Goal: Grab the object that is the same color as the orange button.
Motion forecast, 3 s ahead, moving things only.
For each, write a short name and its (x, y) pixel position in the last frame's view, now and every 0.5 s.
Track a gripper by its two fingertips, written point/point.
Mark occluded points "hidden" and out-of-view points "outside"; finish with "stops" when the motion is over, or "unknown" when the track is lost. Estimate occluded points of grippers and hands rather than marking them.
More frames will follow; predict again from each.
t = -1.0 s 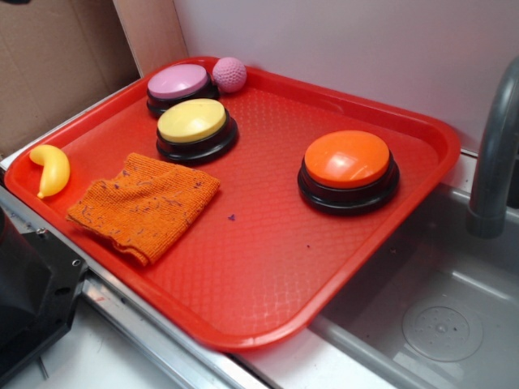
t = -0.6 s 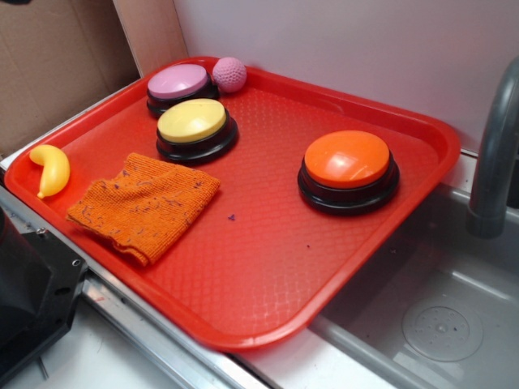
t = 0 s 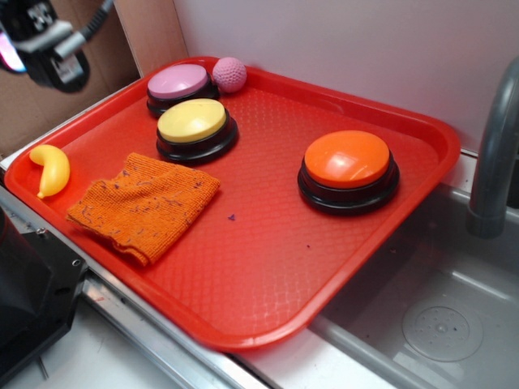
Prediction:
orange cloth: (144, 206) (144, 206) (144, 206) (146, 207) (147, 207) (156, 182) (170, 105)
robot's right gripper: (31, 70)/(74, 81) (70, 147)/(118, 159) (77, 192)/(129, 208) (100, 212)/(146, 226) (112, 217)/(139, 225) (118, 190)/(136, 194) (131, 114)/(149, 114)

